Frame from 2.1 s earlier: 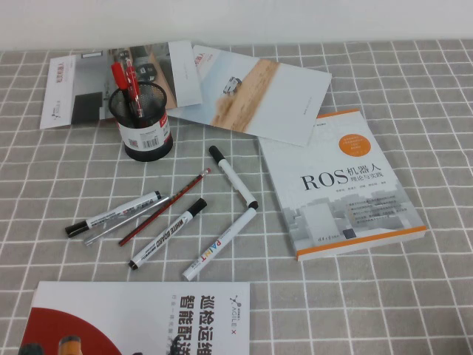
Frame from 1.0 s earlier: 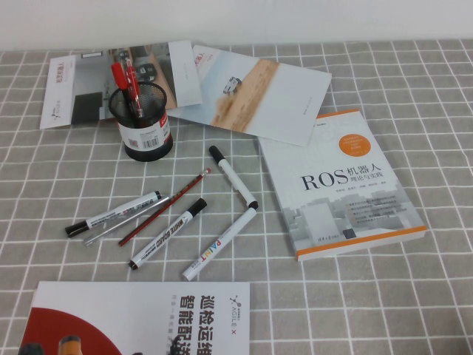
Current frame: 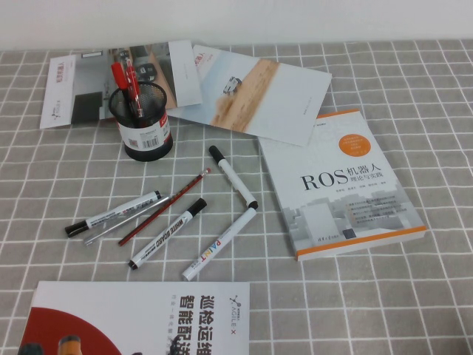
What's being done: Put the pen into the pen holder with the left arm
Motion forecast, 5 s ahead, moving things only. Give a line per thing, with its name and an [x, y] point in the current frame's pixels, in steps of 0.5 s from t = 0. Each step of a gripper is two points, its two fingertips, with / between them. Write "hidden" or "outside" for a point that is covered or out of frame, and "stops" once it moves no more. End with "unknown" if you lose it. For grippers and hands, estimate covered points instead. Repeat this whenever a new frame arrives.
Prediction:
white marker with black cap: [113, 214] [113, 214] [113, 214] [113, 214] [113, 214] [113, 214] [113, 212] [111, 208] [104, 192] [93, 146] [98, 106]
robot's left gripper: outside outside [51, 216]/[51, 216] [78, 198]/[78, 198] [111, 206]/[112, 206] [109, 189]/[116, 207] [111, 200]/[117, 218] [112, 204]/[118, 217] [109, 207]/[112, 213] [89, 104]/[96, 109] [88, 122]/[96, 126]

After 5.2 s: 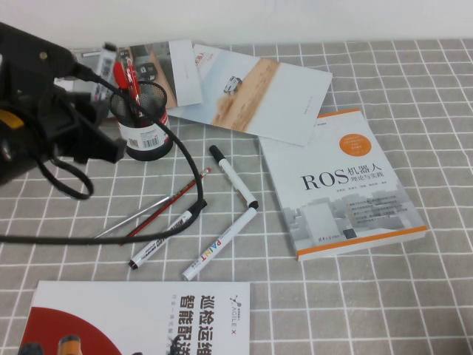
white marker with black cap: [100, 90] [117, 47] [137, 33] [138, 55] [140, 78] [142, 100] stops
robot's left gripper: [92, 99]/[101, 103] [117, 43]/[126, 44] [136, 33]/[144, 34] [141, 62]/[148, 63] [138, 70]/[156, 71] [134, 68]/[145, 68] [72, 56]/[72, 56] outside outside outside outside

